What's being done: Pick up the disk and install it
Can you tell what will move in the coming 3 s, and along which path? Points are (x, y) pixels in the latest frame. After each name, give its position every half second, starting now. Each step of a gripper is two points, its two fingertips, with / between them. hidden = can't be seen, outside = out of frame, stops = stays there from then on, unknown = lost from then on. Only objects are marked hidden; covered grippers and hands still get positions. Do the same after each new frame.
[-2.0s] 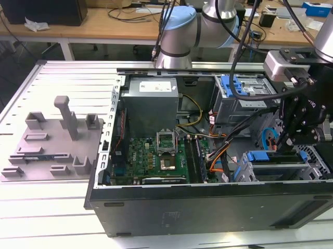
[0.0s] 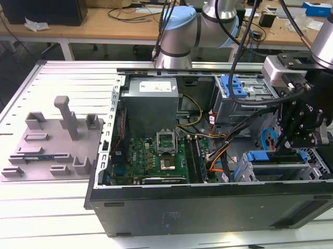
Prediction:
gripper: (282, 147)/(284, 149) (281, 148)/(283, 151) (281, 146)/(284, 152) (285, 140)/(288, 146) (289, 132)/(292, 138) (292, 132)/(293, 132) (292, 132)/(293, 132)

